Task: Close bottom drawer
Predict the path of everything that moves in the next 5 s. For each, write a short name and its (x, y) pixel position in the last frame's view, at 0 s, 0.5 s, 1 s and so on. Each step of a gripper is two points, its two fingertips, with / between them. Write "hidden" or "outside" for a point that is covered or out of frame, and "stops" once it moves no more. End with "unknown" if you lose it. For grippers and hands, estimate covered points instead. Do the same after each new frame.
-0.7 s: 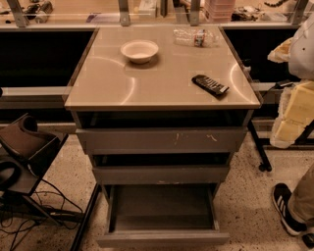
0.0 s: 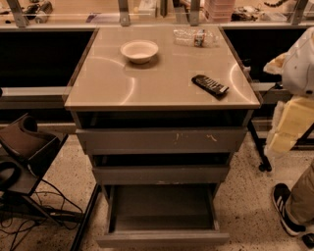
white gripper with yellow fingers: (274, 155)/(269, 147) (245, 192)/(242, 184) (216, 230)/(214, 221) (213, 238)/(211, 232) (210, 246)/(208, 243) (202, 249)/(200, 249) (188, 249)/(186, 249) (177, 249)/(175, 249) (177, 249)/(174, 249) (180, 249)/(177, 249) outside

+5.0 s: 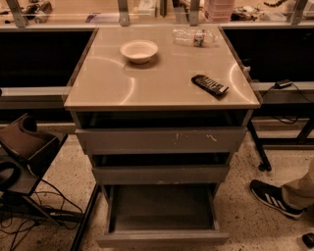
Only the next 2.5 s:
empty gray drawer: (162, 216) (162, 212) (162, 209) (162, 205) (162, 200) (161, 195)
white gripper with yellow fingers: outside outside outside (178, 246)/(177, 244) (177, 232)/(176, 229) (176, 218)/(175, 213)

